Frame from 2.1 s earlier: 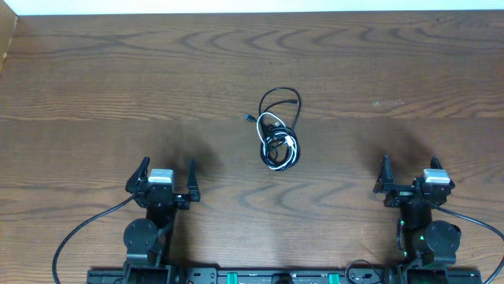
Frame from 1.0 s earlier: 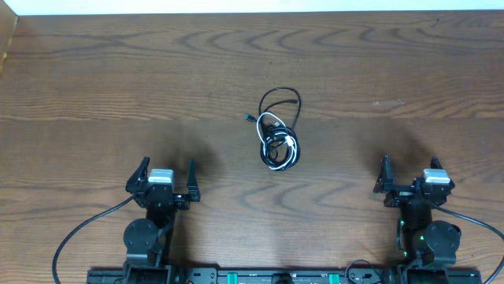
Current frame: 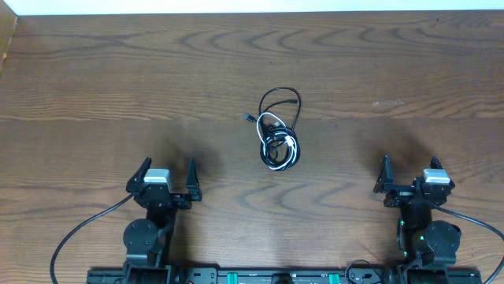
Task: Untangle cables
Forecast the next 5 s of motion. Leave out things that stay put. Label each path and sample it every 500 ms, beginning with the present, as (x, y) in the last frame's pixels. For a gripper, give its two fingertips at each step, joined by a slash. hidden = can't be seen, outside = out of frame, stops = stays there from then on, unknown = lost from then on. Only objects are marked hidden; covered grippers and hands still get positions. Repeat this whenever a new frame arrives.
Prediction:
robot's left gripper: (152, 157)/(193, 160) (151, 152)/(194, 156) (151, 152)/(194, 156) (151, 152)/(194, 156) (151, 152)/(193, 156) (151, 152)/(193, 156) (149, 150)/(192, 155) (148, 148)/(192, 153) (149, 143)/(194, 145) (178, 132)/(216, 137) (196, 143)/(223, 127)

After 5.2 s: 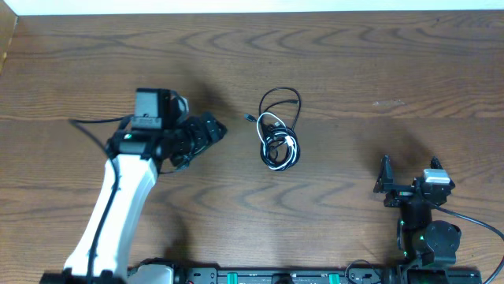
black cable: (279, 136) (279, 136) (279, 136) (281, 139) (282, 142) (285, 144) (290, 144) (287, 146) (294, 147) (302, 148) (309, 147)
white cable: (277, 144) (277, 144) (278, 144) (281, 148) (283, 151) (286, 152) (292, 153) (289, 155) (293, 152) (301, 152) (307, 150)
robot's left gripper: (202, 146)/(227, 128) (227, 145)/(256, 135) (238, 143)/(264, 135) (251, 148)/(274, 144) (255, 152)/(271, 149) (255, 153)/(275, 148) (275, 154)/(282, 152) (274, 155)/(275, 155) (279, 147)/(281, 147) (289, 153)/(290, 152) (293, 153)/(294, 152)
robot's right gripper: (385, 157)/(429, 159) (385, 157)/(429, 159) (385, 157)/(429, 159) (385, 157)/(429, 159) (385, 157)/(429, 159) (385, 157)/(429, 159) (385, 157)/(429, 159) (385, 157)/(429, 159) (385, 156)/(429, 159) (365, 161)/(381, 162) (354, 170)/(350, 177)

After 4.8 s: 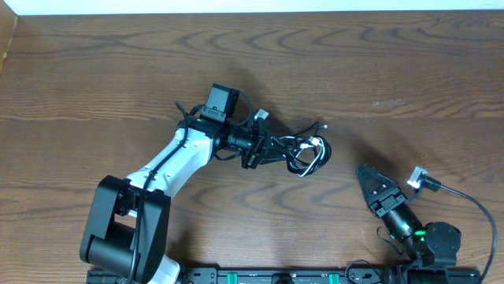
black cable: (307, 150) (312, 143) (326, 150) (337, 160) (343, 163) (336, 154) (313, 139) (306, 132) (306, 129) (319, 138) (331, 147)
white cable: (306, 153) (311, 145) (324, 151) (334, 161) (340, 164) (328, 150) (296, 129) (284, 124) (286, 123) (302, 138) (318, 152)
robot's left gripper: (292, 154)/(293, 153) (296, 145)/(296, 144) (313, 151)/(314, 150) (320, 158)/(321, 157) (328, 165)/(329, 164) (320, 141)/(321, 141) (282, 115)/(282, 115) (277, 109)/(277, 109) (281, 111)/(281, 111) (315, 129)/(316, 129) (306, 123)/(313, 122)
robot's right gripper: (358, 168)/(357, 172) (351, 173)/(344, 182) (343, 173)/(337, 183) (346, 167)/(339, 175) (347, 167)/(342, 173) (347, 171)/(347, 171) (353, 175)/(353, 175) (355, 168)/(369, 178) (336, 161)/(343, 161) (329, 167)/(330, 168) (327, 175)/(327, 175)

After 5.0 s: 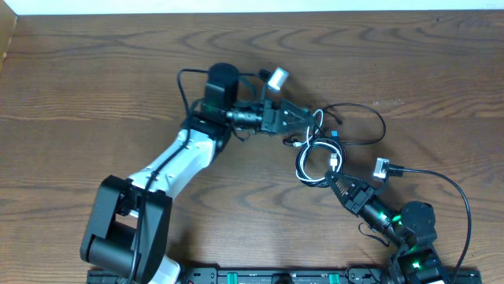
black cable: (331, 147) (333, 144) (337, 142) (353, 128) (363, 109) (322, 102) (317, 112) (313, 120) (313, 123) (312, 126) (312, 129)
white cable: (318, 152) (322, 146) (330, 145) (347, 127) (353, 100) (304, 96) (298, 111) (293, 123) (292, 127) (290, 131) (289, 135)
robot's left gripper: (306, 123)/(313, 122) (289, 121)/(300, 118) (262, 146)/(284, 133) (264, 134)/(289, 127) (262, 128)/(288, 125) (261, 129)/(287, 125) (254, 139)/(282, 137) (214, 156)/(250, 152) (229, 158)/(265, 162) (235, 141)/(271, 146) (234, 132)/(271, 136)
robot's right gripper: (327, 175)/(327, 175) (329, 169)/(329, 169) (339, 160)/(339, 160) (348, 154)/(348, 154) (360, 107)/(360, 107) (313, 114)/(313, 114) (305, 134)/(305, 134) (304, 138)/(304, 138) (304, 139)/(304, 139) (304, 146)/(304, 146) (303, 148)/(303, 148)

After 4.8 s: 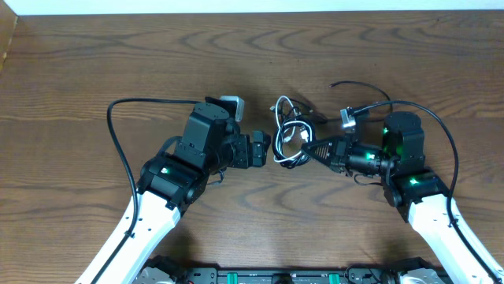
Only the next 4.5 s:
black cable: (312, 128) (312, 131) (303, 140) (302, 142) (300, 143) (299, 145) (301, 145) (303, 144) (305, 139) (308, 134)
white cable: (290, 133) (289, 138) (279, 151) (278, 153) (277, 155) (276, 157) (279, 160) (283, 158) (289, 150) (295, 141)
robot's left gripper: (234, 134)/(271, 139) (234, 130)/(272, 135) (230, 125)/(268, 130) (234, 124)/(269, 132) (237, 131)/(270, 130) (256, 112)/(259, 111) (248, 120)/(262, 115) (254, 129)/(276, 124) (262, 140)/(263, 139) (257, 138)/(258, 137)
robot's right gripper: (303, 148)/(303, 148) (303, 155)/(303, 155) (294, 166)/(294, 166) (293, 170)/(293, 170) (293, 172)/(293, 172) (295, 174)/(295, 174) (300, 163)/(300, 163) (296, 178)/(296, 178) (295, 174)/(295, 174) (318, 150)/(318, 150)

